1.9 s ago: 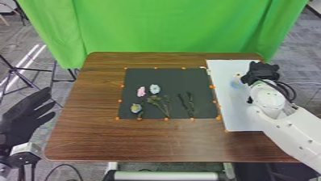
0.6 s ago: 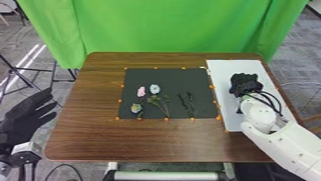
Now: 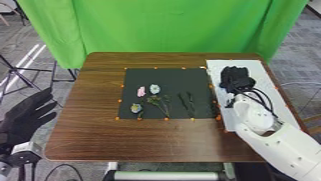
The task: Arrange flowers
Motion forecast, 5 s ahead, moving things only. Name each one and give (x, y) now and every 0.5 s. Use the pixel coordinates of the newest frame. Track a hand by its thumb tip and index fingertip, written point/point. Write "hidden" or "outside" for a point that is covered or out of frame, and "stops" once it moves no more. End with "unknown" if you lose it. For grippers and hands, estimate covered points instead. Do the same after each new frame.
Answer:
blue flower with yellow centre: hidden (179, 81) (164, 91) (164, 92) stops
cream ruffled flower: (254, 80) (254, 80) (254, 80) (254, 80) (254, 80) (254, 80) hidden (253, 80) (238, 79) (189, 74) (179, 77)
left: (56, 114)/(56, 103) (58, 114)/(58, 102) (59, 113)/(60, 102) (60, 113)/(61, 102) (61, 113)/(62, 102) (60, 113)/(61, 102) (59, 115)/(60, 104) (59, 115)/(60, 105) (59, 115)/(60, 104) (62, 114)/(63, 103) (63, 114)/(64, 103)
right: (221, 86)/(223, 77) (180, 82)/(179, 75) (164, 91)/(162, 84) (164, 92)/(162, 85) (164, 93)/(161, 85) (175, 88)/(175, 76) (221, 75)/(228, 57) (249, 85)/(256, 74) (235, 84)/(237, 74) (191, 79)/(190, 69) (180, 82)/(179, 71)

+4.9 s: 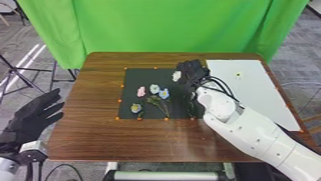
cream ruffled flower: (179, 76) (180, 79) (182, 82) (184, 85) stops
white flower with dark centre: (239, 75) (239, 75) (239, 75) (239, 75) hidden (239, 75) (232, 84) (221, 88) (210, 96) (203, 102) (203, 100)
right: (180, 81)/(179, 70) (182, 83)/(181, 72) (184, 85)/(184, 74) (187, 87)/(186, 76) (218, 72)/(225, 55) (238, 84)/(242, 69) (230, 84)/(232, 76) (220, 88)/(220, 80) (210, 95)/(209, 88) (204, 102)/(202, 94) (204, 100)/(200, 94)

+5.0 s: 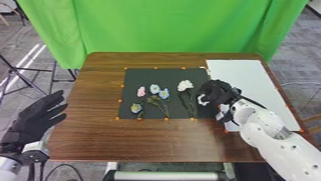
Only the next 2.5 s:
left: (66, 115)/(67, 105) (63, 113)/(65, 102) (61, 106)/(59, 94) (58, 99)/(52, 84) (61, 104)/(54, 89) (64, 106)/(57, 92)
right: (204, 100)/(200, 94) (208, 87)/(206, 74) (218, 85)/(219, 73) (229, 88)/(233, 78) (227, 90)/(231, 80) (226, 89)/(231, 79)

